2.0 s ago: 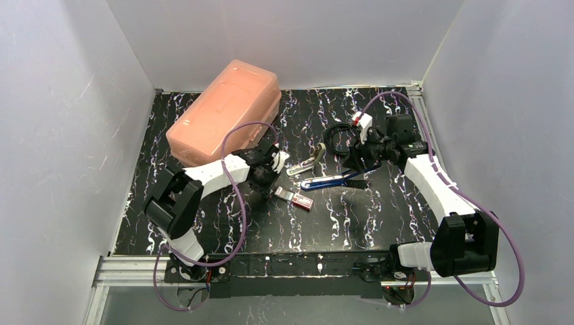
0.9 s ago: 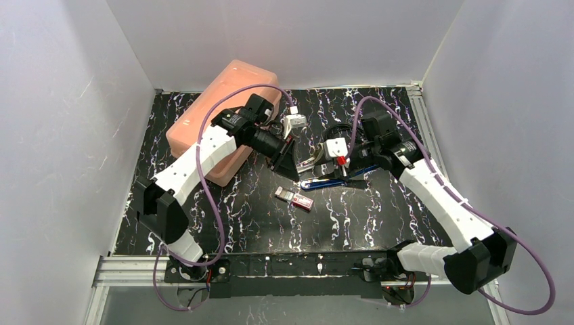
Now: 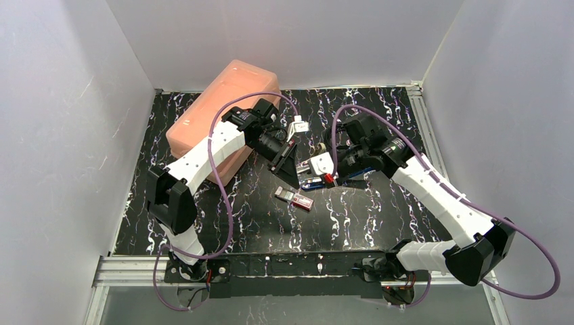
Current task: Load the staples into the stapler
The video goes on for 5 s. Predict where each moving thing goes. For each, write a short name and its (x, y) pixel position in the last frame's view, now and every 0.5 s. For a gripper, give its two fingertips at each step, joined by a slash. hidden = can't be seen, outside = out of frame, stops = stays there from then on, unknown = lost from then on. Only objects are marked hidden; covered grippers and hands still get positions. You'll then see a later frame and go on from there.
silver staple strip: (299, 189) (299, 189) (299, 189) (299, 189) (299, 189) (297, 184) (291, 173) (294, 163) hidden hidden hidden
robot's left gripper: (299, 187)/(300, 187) (300, 188)/(300, 188) (300, 187)/(301, 188) (300, 188)/(300, 188) (299, 188)/(301, 188) (297, 182)/(300, 186) (280, 153)/(286, 173) (288, 142)/(288, 165) (296, 149)/(293, 166) (297, 153)/(294, 166) (296, 155)/(293, 164)
robot's right gripper: (311, 185)/(307, 175) (307, 184)/(304, 178) (306, 185)/(304, 181) (306, 185)/(305, 184) (306, 185)/(305, 184) (308, 184)/(307, 184) (307, 177)/(307, 177) (299, 164)/(299, 164) stops

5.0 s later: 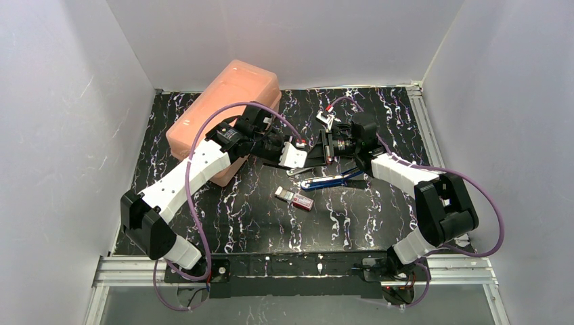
small white and beige stapler: (308, 162) (308, 162) (308, 162) (308, 162) (308, 162) (308, 162) (308, 162) (307, 163) (306, 165) (309, 172) (319, 191)
robot's left gripper: (296, 155)/(293, 164) (296, 157)/(294, 163) (296, 158)/(295, 163) (292, 161)/(291, 165) (282, 165)/(282, 169) (283, 165)/(283, 169) (283, 164)/(283, 168) (282, 165)/(282, 169) (282, 166)/(282, 169) (279, 164)/(279, 168) (275, 162)/(276, 166)
robot's right gripper: (298, 164)/(298, 164) (298, 164)/(298, 164) (298, 163)/(298, 163) (307, 154)/(310, 154) (318, 144)/(330, 138) (314, 154)/(326, 150) (311, 152)/(321, 149) (311, 154)/(319, 151) (313, 154)/(318, 152) (315, 148)/(320, 147) (328, 163)/(333, 160)

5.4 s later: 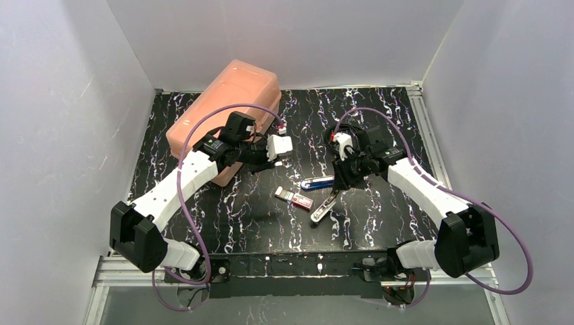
silver staple strip: (278, 163) (278, 163) (278, 163) (280, 169) (289, 181) (293, 186) stops
robot's left gripper: (275, 163)/(276, 167) (275, 163)/(275, 167) (275, 163)/(275, 167) (276, 168)/(277, 171) (286, 181)/(287, 184) (291, 187)/(292, 190) (287, 182)/(288, 185) stops
robot's right gripper: (334, 187)/(338, 184) (338, 190)/(343, 186) (337, 189)/(343, 185) (335, 189)/(346, 182) (336, 188)/(345, 177) (341, 185)/(343, 167) (340, 193)/(337, 178) (342, 194)/(339, 180) (344, 194)/(341, 181) stops

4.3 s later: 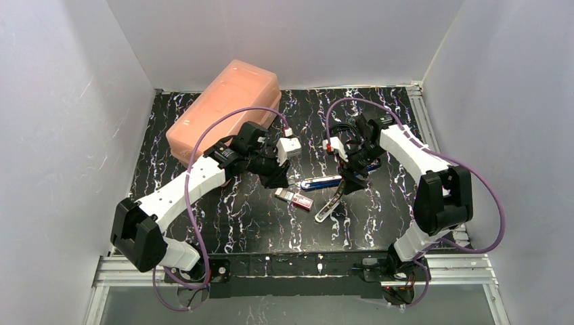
silver staple strip: (291, 186) (291, 186) (291, 186) (291, 186) (292, 186) (292, 187) (309, 203) hidden hidden hidden hidden
robot's left gripper: (287, 183)/(289, 186) (288, 183)/(289, 186) (288, 183)/(289, 186) (288, 183)/(289, 186) (287, 182)/(289, 185) (288, 183)/(289, 187) (303, 202)/(304, 205) (320, 212)/(322, 215) (323, 208)/(325, 211) stops
robot's right gripper: (344, 193)/(342, 179) (345, 196)/(345, 183) (343, 194)/(345, 186) (343, 193)/(346, 188) (347, 196)/(351, 192) (347, 199)/(353, 192) (346, 191)/(355, 180) (361, 170)/(372, 164) (364, 167)/(374, 163) stops

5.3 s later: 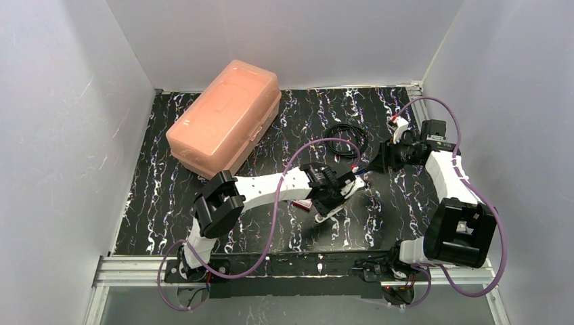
robot's left gripper: (323, 211)/(325, 214) (323, 209)/(325, 212) (322, 210)/(324, 213) (322, 210)/(324, 213) (325, 213)/(327, 216) (328, 225)/(330, 228) (326, 223)/(328, 226) (323, 218)/(325, 221) (319, 215)/(321, 218) (318, 213)/(320, 216) (322, 203)/(323, 207)

